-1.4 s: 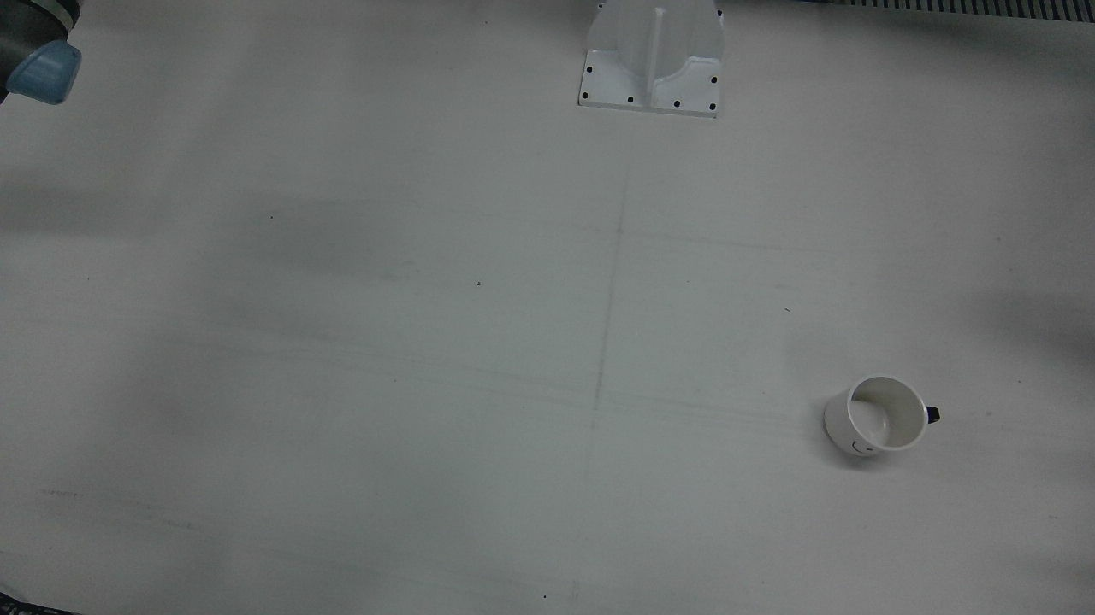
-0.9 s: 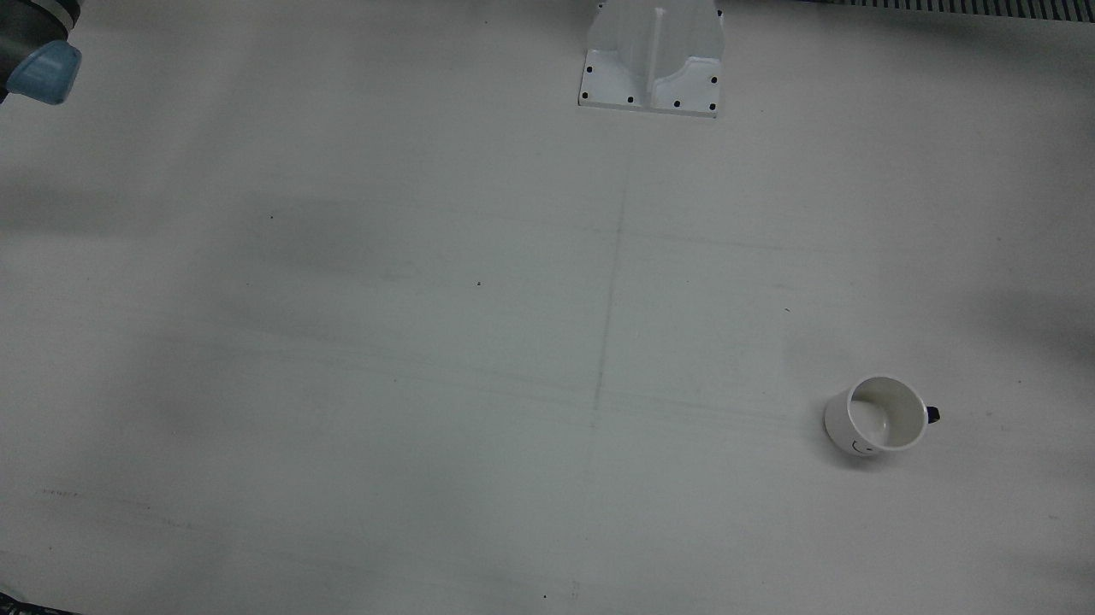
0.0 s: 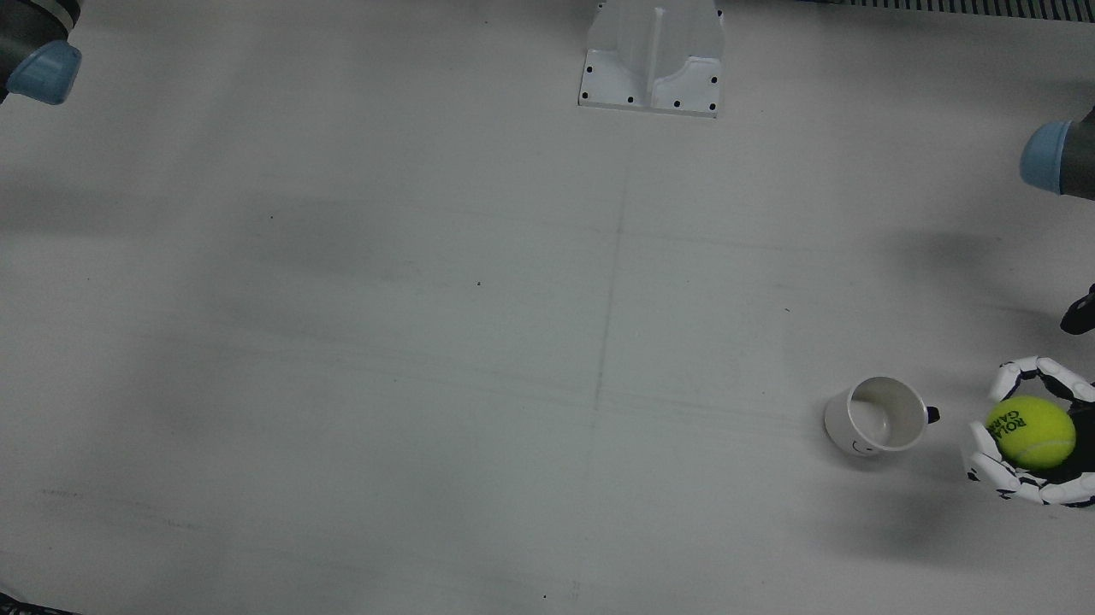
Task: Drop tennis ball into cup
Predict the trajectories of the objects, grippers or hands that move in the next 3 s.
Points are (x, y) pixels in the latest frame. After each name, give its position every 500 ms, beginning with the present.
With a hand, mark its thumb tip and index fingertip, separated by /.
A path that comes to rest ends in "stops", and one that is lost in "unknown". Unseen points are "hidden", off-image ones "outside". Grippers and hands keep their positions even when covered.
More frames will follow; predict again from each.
yellow tennis ball: (1030, 434) (997, 419) (965, 405) (938, 393) (923, 399) (880, 420) (878, 422)
five-fingered robot hand: (994, 396)/(975, 425) (965, 384)/(935, 424) (936, 372)/(895, 422) (912, 362)/(862, 421) (906, 358)/(861, 424) (903, 352)/(876, 434) (924, 367)/(905, 442)

